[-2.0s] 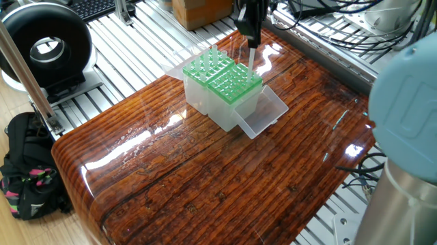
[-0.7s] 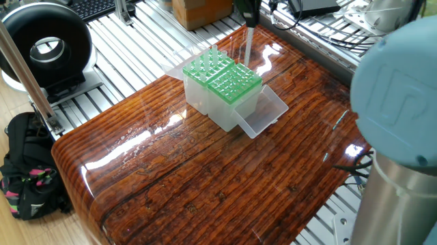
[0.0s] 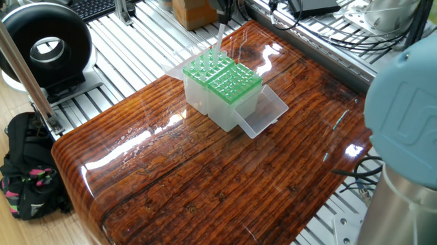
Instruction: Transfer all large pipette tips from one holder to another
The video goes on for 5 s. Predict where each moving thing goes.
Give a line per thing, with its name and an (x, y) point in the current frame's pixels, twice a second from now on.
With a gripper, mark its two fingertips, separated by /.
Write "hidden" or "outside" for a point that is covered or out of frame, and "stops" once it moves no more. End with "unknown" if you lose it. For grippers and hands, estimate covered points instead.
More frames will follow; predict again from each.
large translucent pipette tip: (219, 42) (219, 42) (217, 47) (216, 49) (216, 51) (216, 51) (216, 51) (225, 49) stops
gripper: (223, 25)/(226, 21) (220, 27)/(223, 23) (220, 28)/(223, 24) (219, 32)/(222, 28) (218, 34)/(222, 30) (219, 33)/(222, 29) (223, 31)/(226, 27) (227, 32)/(230, 28) stops

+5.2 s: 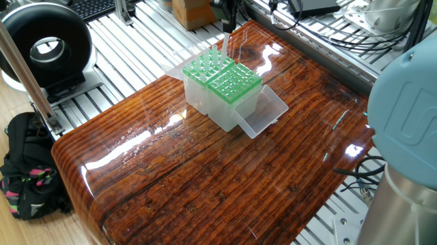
large translucent pipette tip: (224, 50) (224, 50) (223, 50) (223, 50) (223, 49) (220, 47) (215, 43) (216, 43) (219, 46) (220, 48) (222, 48)
gripper: (227, 33)/(230, 30) (227, 33)/(229, 29) (226, 32)/(229, 29) (226, 31)/(229, 27) (220, 27)/(224, 24) (219, 24)/(222, 21) (222, 25)/(225, 22) (223, 27)/(226, 24) (222, 30)/(225, 27) stops

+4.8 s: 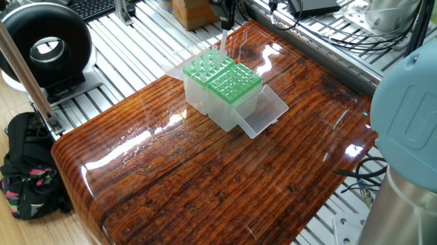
large translucent pipette tip: (222, 48) (222, 48) (222, 48) (223, 47) (223, 47) (221, 49) (221, 49) (221, 50) (221, 50) (221, 50) (219, 57)
gripper: (226, 30)/(228, 27) (225, 31)/(228, 28) (228, 30)/(230, 26) (227, 30)/(229, 27) (225, 31)/(227, 28) (225, 31)/(227, 28) (225, 34)/(227, 30) (226, 36)/(228, 33) (225, 38)/(227, 34) (222, 41)/(226, 34) (221, 42)/(226, 35)

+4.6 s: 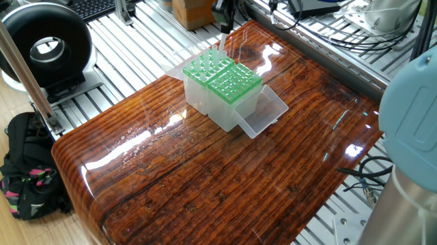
large translucent pipette tip: (221, 50) (219, 58) (218, 66) (216, 73) stops
gripper: (221, 41)/(226, 34) (225, 43)/(229, 36) (238, 53)/(242, 46) (250, 64)/(254, 56) (252, 71)/(256, 63) (254, 75)/(258, 68) (253, 78)/(258, 70) (253, 78)/(257, 72) stops

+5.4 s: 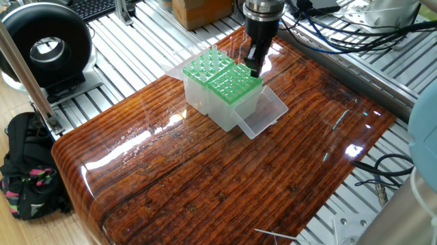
large translucent pipette tip: (251, 91) (251, 91) (251, 86) (252, 80) (254, 73) (254, 70) (256, 57) (256, 54) (249, 43) stops
gripper: (253, 77)/(256, 73) (252, 74)/(254, 70) (250, 70)/(253, 66) (250, 65)/(253, 61) (252, 59)/(255, 55) (252, 51)/(255, 47) (253, 38)/(256, 35) (254, 30)/(257, 27) (248, 21)/(250, 18) (240, 11)/(243, 8) (232, 1)/outside

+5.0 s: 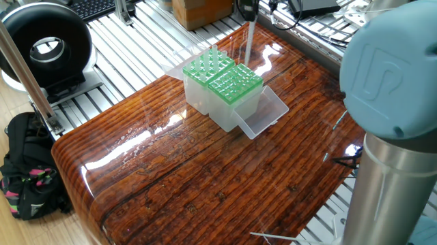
large translucent pipette tip: (249, 43) (236, 28) (235, 26) (231, 18) (231, 18) (234, 34) (230, 35) (230, 35) (230, 35) (229, 38) (229, 43)
gripper: (235, 4)/(237, 1) outside (231, 2)/outside (232, 6)/(235, 4) (234, 12)/(236, 10) (235, 13)/(237, 11) (233, 13)/(234, 11) (230, 15)/(232, 13) (229, 17)/(231, 15) (230, 19)/(232, 18) (231, 22)/(232, 20)

